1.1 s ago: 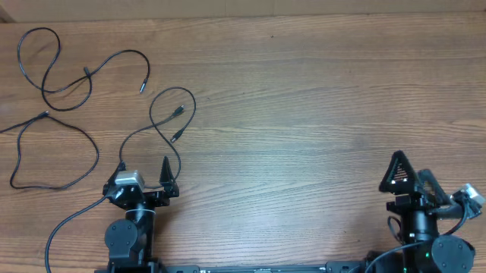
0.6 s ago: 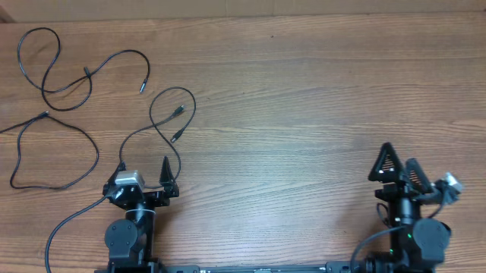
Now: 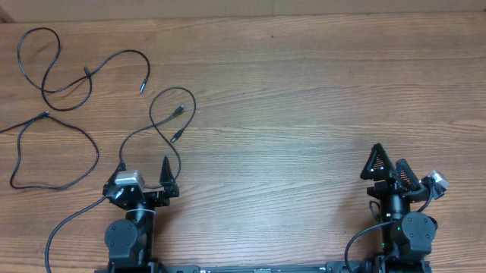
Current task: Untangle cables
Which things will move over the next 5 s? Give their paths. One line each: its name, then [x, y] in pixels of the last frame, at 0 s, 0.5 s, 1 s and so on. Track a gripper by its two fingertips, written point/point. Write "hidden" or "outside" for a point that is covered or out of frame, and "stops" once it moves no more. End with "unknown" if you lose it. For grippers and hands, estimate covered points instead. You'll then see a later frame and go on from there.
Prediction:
robot's right gripper: [376, 146]/[400, 160] [377, 145]/[400, 156] [359, 150]/[400, 151] stops

